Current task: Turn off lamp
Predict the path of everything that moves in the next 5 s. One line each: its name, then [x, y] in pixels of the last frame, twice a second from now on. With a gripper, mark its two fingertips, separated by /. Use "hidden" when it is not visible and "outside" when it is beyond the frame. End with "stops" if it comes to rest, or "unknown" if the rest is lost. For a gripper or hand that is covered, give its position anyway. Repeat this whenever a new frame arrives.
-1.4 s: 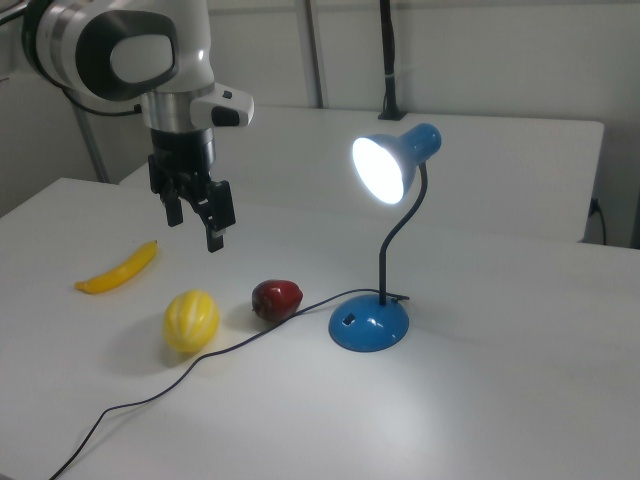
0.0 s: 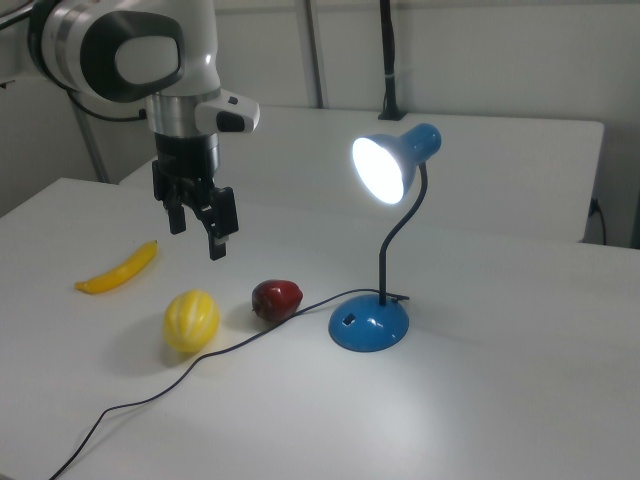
robot gripper: [178, 232]/[218, 257] [178, 232]/[218, 257] [183, 234]/[222, 259] [197, 238]/[233, 263] [242, 253]/[270, 271] [276, 268]/[296, 281] [306, 285]/[319, 292] [334, 300]/[340, 303] [346, 312]/[351, 315] [346, 317]/[352, 320] [343, 319]/[348, 322]

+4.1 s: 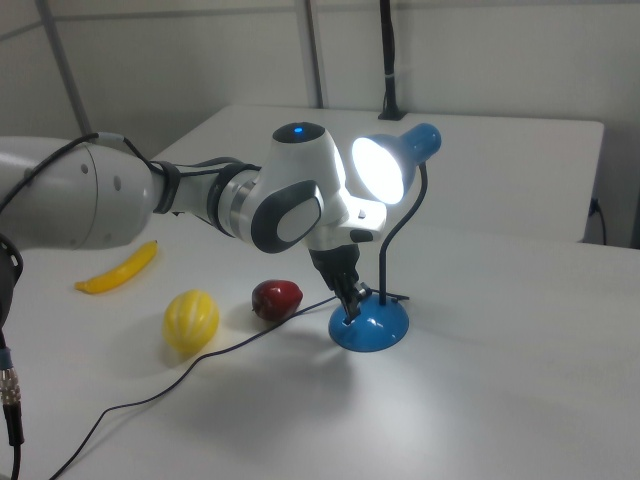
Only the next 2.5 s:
robot gripper: [349, 315]/[354, 318] [345, 318]/[351, 321] [342, 320]/[348, 323] [328, 316]/[335, 319] [283, 291]/[290, 294] [238, 265]/[245, 269]

